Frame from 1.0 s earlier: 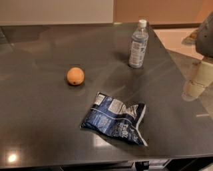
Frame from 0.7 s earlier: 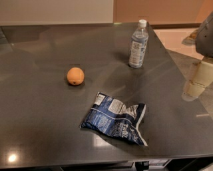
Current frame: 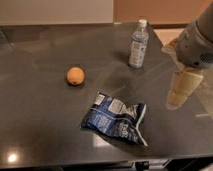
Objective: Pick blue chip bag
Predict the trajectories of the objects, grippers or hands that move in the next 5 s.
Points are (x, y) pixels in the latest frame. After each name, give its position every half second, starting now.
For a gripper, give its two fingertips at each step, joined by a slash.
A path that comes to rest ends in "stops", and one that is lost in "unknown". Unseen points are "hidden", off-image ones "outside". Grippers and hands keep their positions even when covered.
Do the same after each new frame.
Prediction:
blue chip bag: (115, 119) (115, 119) (115, 119) (115, 119) (115, 119) (113, 118) (112, 117) (114, 114) (117, 107) (121, 92) (124, 76)
robot gripper: (171, 107)/(163, 50) (155, 124)/(141, 65) (145, 137)/(129, 78) (140, 145)/(122, 87) (138, 148)/(119, 92) (134, 143)/(119, 97) (130, 139)/(119, 102) (128, 124)/(123, 107) (130, 111)/(127, 102) (135, 96)/(133, 87) (141, 81)/(139, 70)

